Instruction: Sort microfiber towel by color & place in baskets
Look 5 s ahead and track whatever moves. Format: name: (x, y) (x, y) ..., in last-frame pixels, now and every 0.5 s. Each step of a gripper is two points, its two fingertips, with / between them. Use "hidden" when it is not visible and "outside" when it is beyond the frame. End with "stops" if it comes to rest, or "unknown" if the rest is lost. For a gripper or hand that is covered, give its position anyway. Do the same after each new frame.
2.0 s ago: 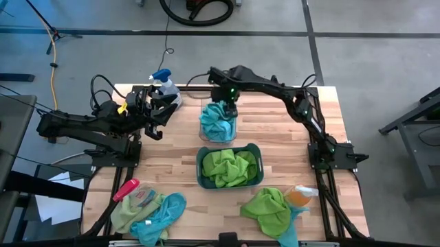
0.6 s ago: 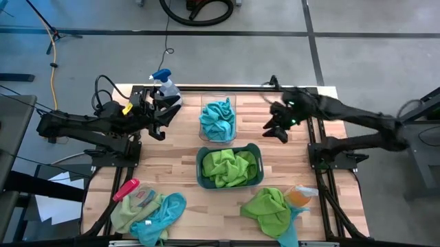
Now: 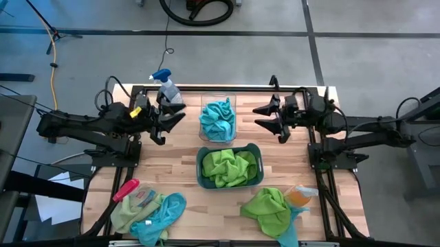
green microfiber towel: (268, 211) (268, 211) (268, 211) (268, 211) (268, 211) (268, 211) (268, 211) (269, 212) (271, 214) (250, 195) (221, 150)
robot's left gripper: (186, 106)/(185, 113) (191, 117)/(190, 125) stops
robot's right gripper: (255, 121)/(253, 111) (250, 119)/(250, 110) (250, 120)/(249, 111) (254, 148)/(252, 138) (266, 200)/(261, 190) (271, 207)/(265, 198) (274, 207)/(268, 198) (276, 205)/(270, 197) (273, 201)/(273, 200) (254, 185)/(254, 185) (234, 141)/(234, 141)

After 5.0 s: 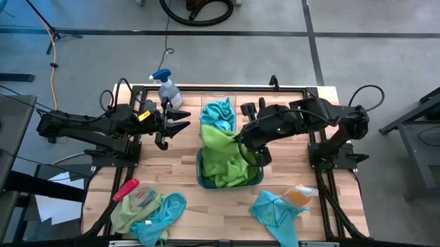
green microfiber towel: (221, 150) (222, 160) (223, 169) (225, 171) (223, 162) (225, 162) (227, 163) stops
robot's right gripper: (234, 141)/(234, 141) (232, 147)/(232, 147) (223, 156)/(223, 156) (229, 164)/(229, 164) (230, 145)/(230, 145) (226, 152)/(226, 152) (234, 143)/(234, 143) (227, 163)/(227, 163) (225, 168)/(225, 168) (223, 173)/(223, 173) (220, 174)/(223, 173)

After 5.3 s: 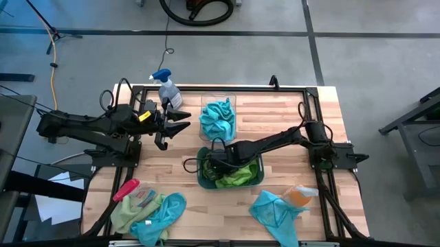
robot's left gripper: (191, 116)/(190, 123) (191, 116)/(190, 123) (191, 114)/(191, 121) (191, 112)/(191, 119) (191, 114)/(191, 121) (201, 130)/(201, 143) (177, 166)/(179, 179) (169, 190)/(172, 203) (167, 188)/(170, 200) (167, 198)/(167, 198) (163, 199)/(163, 199)
robot's right gripper: (217, 175)/(224, 171) (222, 168)/(228, 163) (250, 148)/(256, 141) (262, 147)/(267, 141) (250, 141)/(252, 132) (251, 140)/(252, 132) (251, 142)/(252, 133) stops

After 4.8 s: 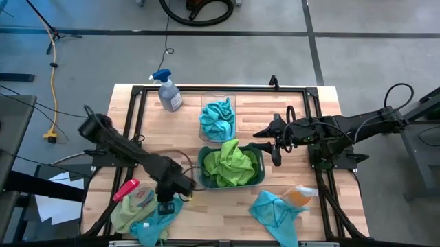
blue towel with white tag: (157, 220) (175, 189) (196, 154) (211, 129) (224, 124) (220, 123) (217, 108) (217, 109) (219, 116) (220, 120) (219, 121)
robot's left gripper: (164, 201)/(164, 201) (171, 178)/(171, 178) (195, 131)/(195, 131) (215, 99)/(215, 99) (222, 111)/(222, 111) (221, 102)/(221, 102) (215, 74)/(215, 74) (229, 80)/(229, 80) (218, 100)/(218, 100) (219, 108)/(219, 108) (215, 118)/(215, 118)
robot's right gripper: (252, 145)/(253, 137) (252, 144)/(253, 135) (249, 138)/(250, 128) (262, 122)/(262, 111) (262, 114)/(262, 103) (261, 116)/(261, 105) (259, 118)/(260, 107) (259, 119)/(259, 108) stops

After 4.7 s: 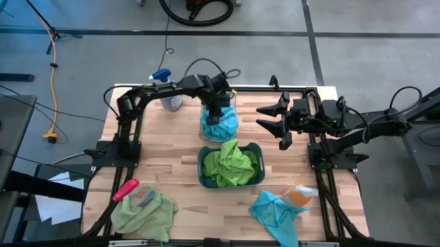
robot's left gripper: (221, 115)/(221, 115) (214, 121)/(214, 121) (215, 120)/(216, 122) (214, 118)/(214, 125) (213, 111)/(214, 118) (210, 97)/(214, 105) (218, 93)/(220, 102) (209, 123)/(209, 133) (206, 124)/(206, 134) stops
robot's right gripper: (257, 120)/(257, 110) (256, 121)/(256, 111) (256, 120)/(256, 110) (256, 120)/(256, 111) (256, 124)/(256, 114) (256, 124)/(256, 114) (255, 125)/(255, 115) (255, 126)/(255, 115) (255, 125)/(255, 115) (255, 121)/(255, 112) (239, 175)/(239, 168)

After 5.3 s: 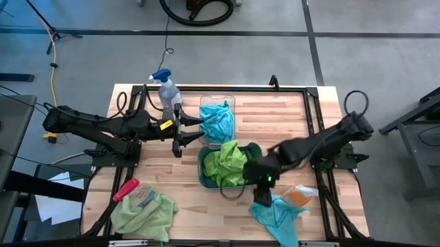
blue microfiber towel: (278, 217) (278, 217) (279, 218) (281, 219) (271, 224) (245, 187) (216, 139) (214, 133) (214, 139) (222, 141) (221, 137)
robot's left gripper: (204, 122)/(205, 132) (205, 122)/(205, 132) (205, 122)/(205, 132) (204, 122)/(205, 132) (203, 116)/(205, 127) (201, 112)/(202, 124) (199, 114)/(200, 126) (201, 107)/(202, 119) (213, 124)/(211, 137) (226, 132)/(220, 146) (224, 132)/(224, 133)
robot's right gripper: (255, 201)/(257, 193) (268, 223)/(270, 214) (264, 215)/(266, 207) (265, 212)/(266, 208) (262, 216)/(262, 216) (247, 183)/(247, 183) (221, 129)/(221, 129) (219, 123)/(219, 123) stops

